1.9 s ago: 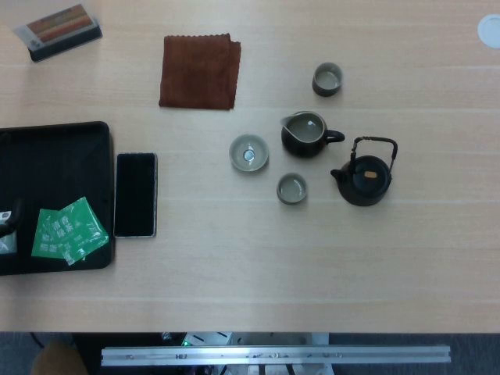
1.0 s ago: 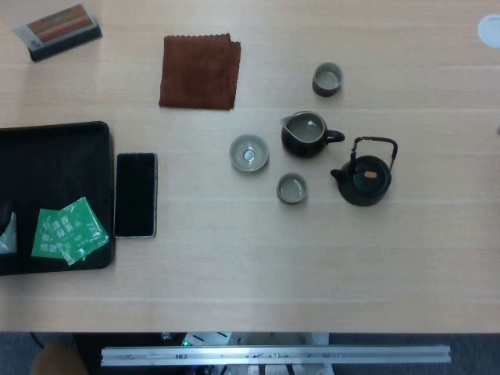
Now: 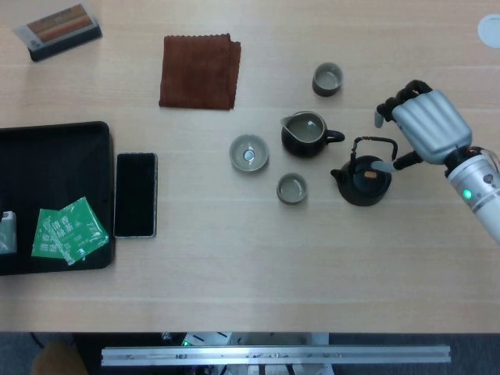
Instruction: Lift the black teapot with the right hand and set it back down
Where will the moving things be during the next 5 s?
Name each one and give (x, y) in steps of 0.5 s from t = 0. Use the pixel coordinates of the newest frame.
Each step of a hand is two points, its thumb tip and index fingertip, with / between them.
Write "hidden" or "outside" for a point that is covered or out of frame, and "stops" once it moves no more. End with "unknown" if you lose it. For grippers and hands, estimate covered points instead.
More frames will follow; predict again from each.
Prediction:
black teapot: (364, 178) (364, 178) (364, 178) (366, 189) stops
right robot hand: (372, 165)/(378, 127) (359, 166)/(364, 129) (355, 173)/(360, 137) (355, 185)/(360, 149) (360, 196)/(364, 161) (364, 207)/(366, 172) (362, 210)/(368, 188) (362, 203)/(369, 191) (364, 195)/(371, 190) (368, 186)/(374, 183) (364, 174)/(374, 173)

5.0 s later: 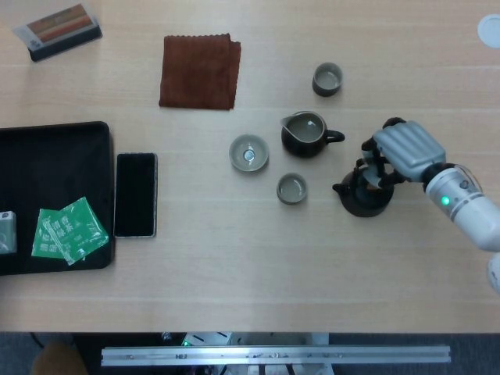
black teapot: (366, 191) (363, 191) (360, 189) (357, 187) (353, 181) (351, 171) (361, 158) (368, 154) (375, 140) (388, 134) (398, 124)
right robot hand: (363, 173)/(373, 172) (356, 177)/(367, 177) (352, 182)/(364, 179) (348, 193)/(364, 182) (345, 196)/(369, 178) (342, 183)/(375, 160) (340, 161)/(371, 149) (356, 129)/(377, 142) (369, 111)/(383, 128) (373, 97)/(389, 115) (378, 90)/(394, 107)

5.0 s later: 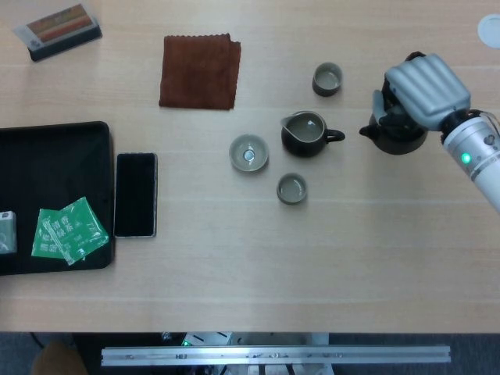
black teapot: (397, 125) (413, 103) (403, 86) (388, 72) (375, 63) (366, 56) (372, 53) (375, 59) (370, 63) (353, 100) (369, 142)
right robot hand: (377, 91)/(393, 108) (387, 73)/(404, 91) (375, 55)/(393, 71) (357, 42)/(376, 57) (340, 34)/(360, 47) (332, 30)/(351, 42) (339, 27)/(358, 40) (344, 31)/(363, 44) (345, 31)/(363, 48) (337, 69)/(355, 81) (351, 117)/(370, 127)

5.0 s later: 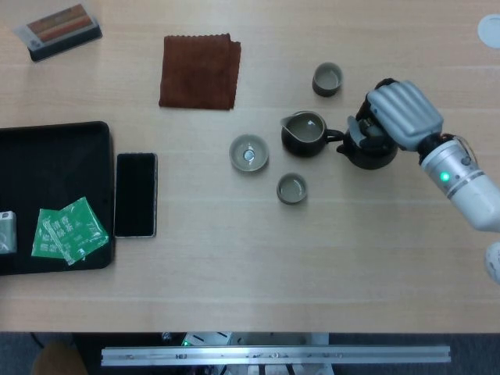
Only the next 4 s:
black teapot: (369, 142) (375, 161) (376, 170) (376, 180) (370, 184) (366, 184) (370, 185) stops
right robot hand: (351, 117)/(370, 127) (357, 142)/(373, 148) (359, 155)/(373, 158) (359, 165)/(371, 164) (358, 170)/(365, 167) (355, 178)/(355, 171) (351, 186)/(348, 164) (399, 161)/(390, 131) outside

